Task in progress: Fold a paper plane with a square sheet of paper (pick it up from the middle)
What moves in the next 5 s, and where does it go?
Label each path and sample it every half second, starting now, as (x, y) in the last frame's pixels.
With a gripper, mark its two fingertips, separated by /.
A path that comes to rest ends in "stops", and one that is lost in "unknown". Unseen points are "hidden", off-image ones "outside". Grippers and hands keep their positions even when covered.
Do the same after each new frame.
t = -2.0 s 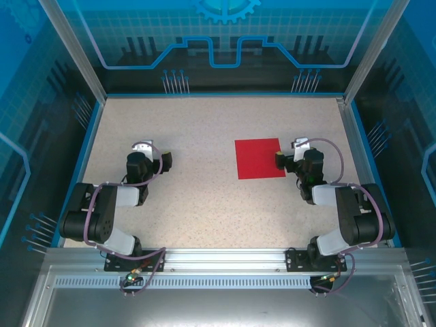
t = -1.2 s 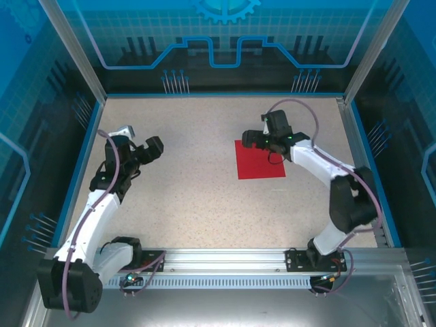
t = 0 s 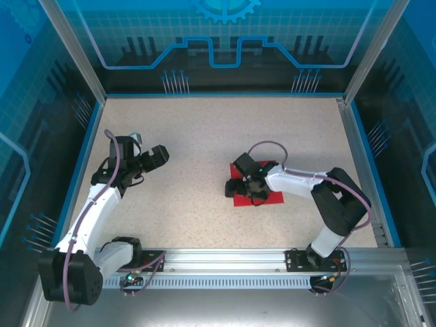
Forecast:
red square paper sheet: (255, 183) (258, 191) (258, 191) (258, 191) (258, 191) (258, 191) (258, 190) (258, 189) (232, 180) (230, 181) (234, 184)
robot's left gripper: (144, 163)/(164, 153) (144, 163)/(164, 153) (145, 164)/(165, 154) (145, 163)/(165, 153) (146, 164)/(166, 154) (146, 164)/(166, 154) (147, 164)/(167, 154) (149, 165)/(169, 156) (169, 167)/(187, 159) (196, 173)/(206, 168) (215, 178)/(222, 175)
robot's right gripper: (231, 194)/(253, 196) (240, 183)/(265, 182) (245, 190)/(268, 187) (245, 194)/(266, 190) (246, 193)/(266, 190) (246, 192)/(267, 189) (247, 193)/(265, 190) (249, 191)/(261, 190) (232, 181)/(239, 182) (229, 177)/(233, 179) (234, 182)/(239, 184)

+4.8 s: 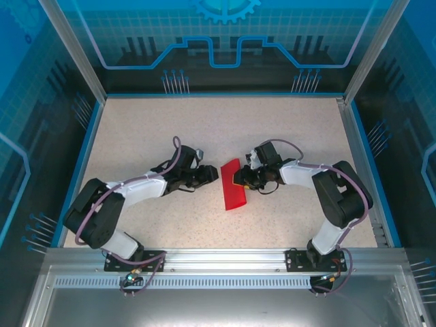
robot's left gripper: (210, 179)/(218, 176) (222, 178)/(226, 176) (227, 180)/(228, 179) (227, 180)/(227, 180) (227, 180)/(227, 180) (226, 180)/(226, 180) (224, 173)/(229, 172) (215, 177)/(221, 175) (220, 180)/(224, 178) (221, 179)/(224, 178) (225, 182)/(226, 181)
robot's right gripper: (233, 182)/(238, 184) (235, 183)/(240, 185) (236, 184)/(242, 186) (237, 184)/(245, 187) (237, 180)/(249, 182) (237, 184)/(245, 185) stops

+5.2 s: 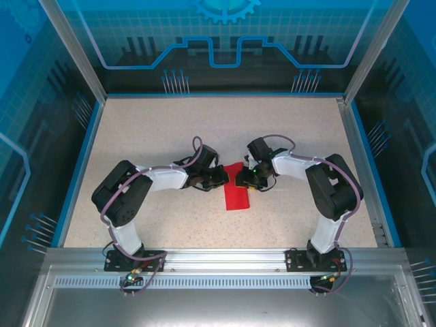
robot's right gripper: (238, 186)/(247, 188) (239, 187)/(247, 188) (239, 187)/(247, 188) (240, 184)/(250, 186) (240, 179)/(242, 180) (239, 186)/(241, 186) (244, 188)/(246, 189) (248, 181)/(250, 181) (236, 183)/(238, 183) (248, 178)/(250, 178) (239, 173)/(240, 173)

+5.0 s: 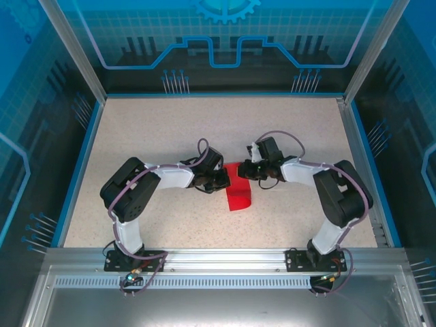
robot's right gripper: (238, 173)/(240, 173) (242, 171)/(244, 171) (246, 163)/(248, 163) (238, 167)/(239, 168) (247, 159)/(248, 160) (246, 163)/(248, 163) (248, 193)/(250, 193) (247, 193)/(249, 194) (247, 197)/(250, 198) (247, 198)/(250, 200) (248, 201)/(250, 202)

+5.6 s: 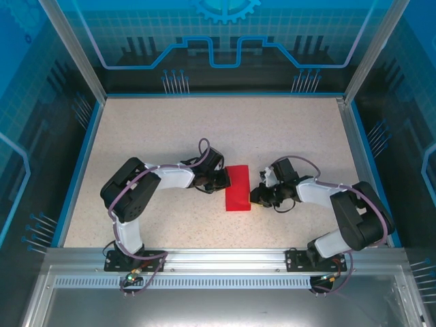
red square paper sheet: (237, 188) (237, 188) (237, 188) (237, 188) (237, 189) (237, 189) (237, 190) (237, 190) (244, 189) (250, 188) (250, 188)
robot's left gripper: (228, 186)/(228, 186) (227, 186)/(228, 186) (228, 186)/(228, 186) (228, 186)/(228, 186) (227, 186)/(228, 186) (228, 186)/(228, 186) (226, 188)/(226, 188) (221, 189)/(224, 188) (232, 194)/(235, 193) (252, 203)/(253, 203) (250, 203)/(251, 203)
robot's right gripper: (249, 201)/(251, 202) (240, 201)/(242, 201) (244, 209)/(246, 209) (243, 190)/(245, 190) (241, 193)/(243, 193) (246, 203)/(248, 204) (238, 175)/(240, 176) (239, 176)/(241, 176) (254, 176)/(256, 176) (260, 182)/(262, 183) (258, 190)/(258, 190)

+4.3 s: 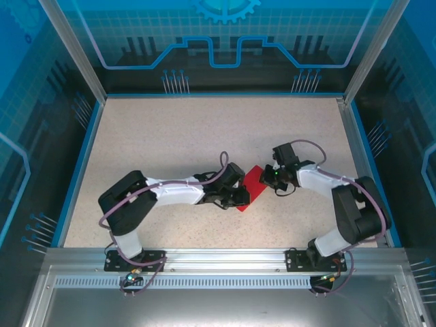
robot's left gripper: (246, 202)/(248, 202) (251, 203)/(252, 202) (250, 202)/(250, 202) (250, 201)/(250, 201) (249, 202)/(249, 202) (249, 202)/(249, 202) (246, 203)/(247, 203) (242, 205)/(243, 205) (240, 206)/(240, 206) stops
robot's right gripper: (262, 181)/(264, 182) (260, 189)/(261, 189) (257, 193)/(257, 193) (255, 195)/(256, 195) (256, 194)/(256, 194) (262, 187)/(262, 187) (266, 178)/(266, 178) (255, 188)/(256, 188) (254, 196)/(254, 196) (260, 192)/(261, 192) (270, 187)/(271, 188)

